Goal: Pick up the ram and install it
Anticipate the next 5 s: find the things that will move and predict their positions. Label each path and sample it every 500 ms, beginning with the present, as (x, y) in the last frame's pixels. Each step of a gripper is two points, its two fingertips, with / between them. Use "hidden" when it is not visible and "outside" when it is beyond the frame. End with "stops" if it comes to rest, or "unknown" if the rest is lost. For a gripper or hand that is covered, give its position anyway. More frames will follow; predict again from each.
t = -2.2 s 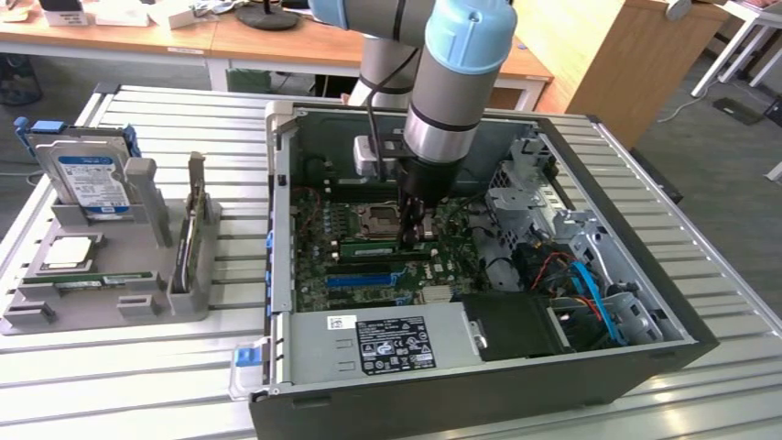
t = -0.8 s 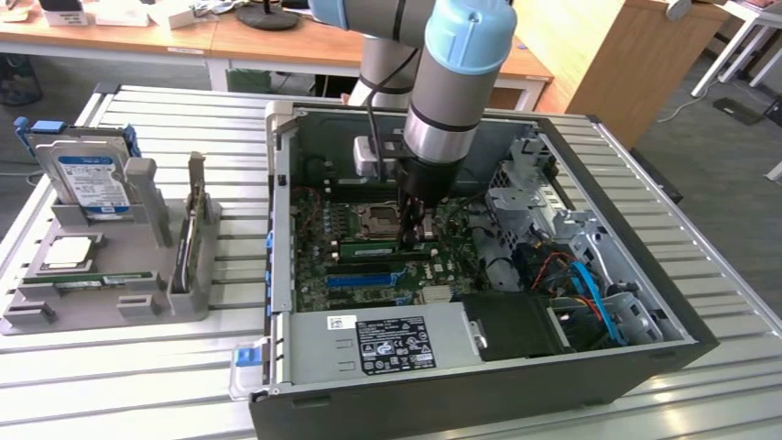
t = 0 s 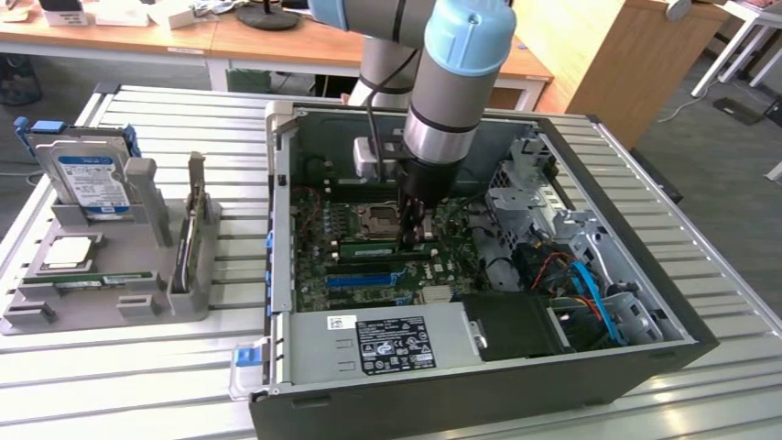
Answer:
black robot gripper: (404, 252)/(403, 246) (404, 252)/(403, 246) (404, 253)/(403, 246) (404, 254)/(403, 246) (405, 251)/(404, 242) (406, 247)/(405, 236) (408, 242)/(406, 231) (409, 238)/(407, 225) stops

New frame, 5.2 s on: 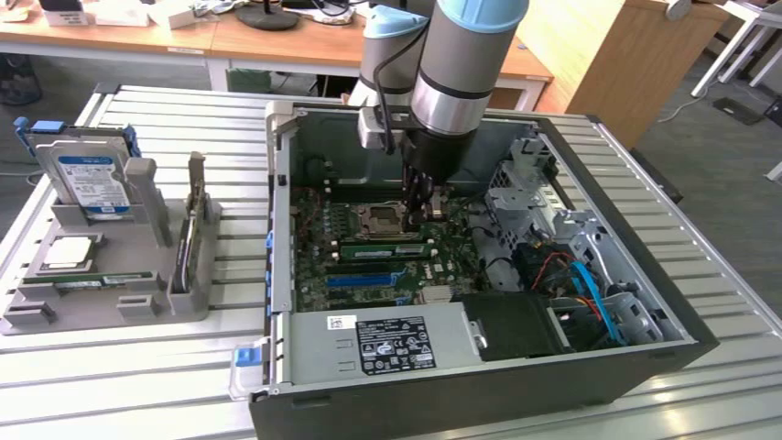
black robot gripper: (409, 231)/(408, 226) (413, 231)/(412, 227) (417, 232)/(416, 227) (423, 231)/(422, 227) (432, 230)/(430, 225) (432, 231)/(431, 226) (431, 235)/(430, 230) (430, 239)/(429, 234) stops

